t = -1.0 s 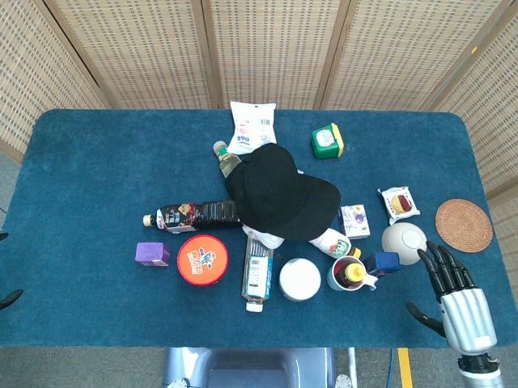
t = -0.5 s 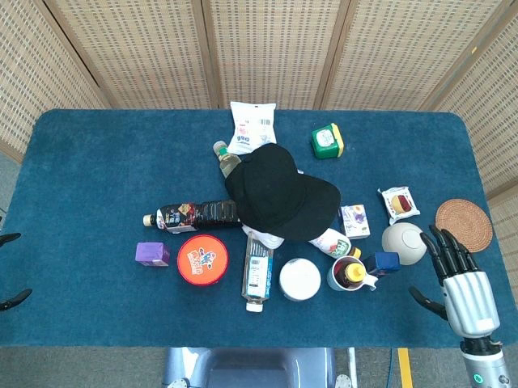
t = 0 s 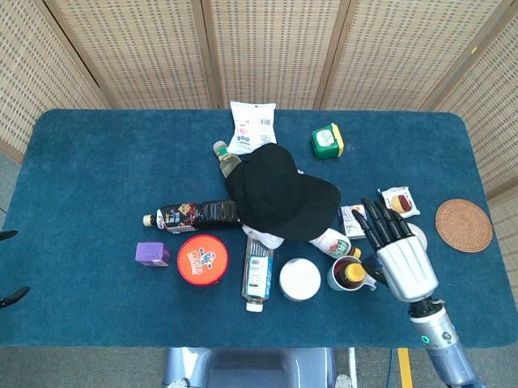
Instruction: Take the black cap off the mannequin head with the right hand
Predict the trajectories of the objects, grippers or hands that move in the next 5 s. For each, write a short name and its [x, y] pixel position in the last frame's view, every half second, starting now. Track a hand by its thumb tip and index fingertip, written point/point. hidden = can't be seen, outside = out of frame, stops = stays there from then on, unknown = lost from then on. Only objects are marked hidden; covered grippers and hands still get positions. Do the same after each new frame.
black cap: [281, 194] [281, 194] [281, 194] [281, 195] [274, 187] [276, 162] [302, 138] [328, 154] [332, 183] [334, 195] [337, 200]
right robot hand: [362, 264]/[353, 210] [333, 247]/[319, 200] [313, 238]/[304, 208] [311, 237]/[303, 216] [307, 229]/[298, 212] [308, 199]/[300, 183] [324, 167]/[317, 153] [337, 180]/[329, 167] [334, 208]/[326, 194] [334, 224]/[326, 210] [336, 234]/[325, 215]

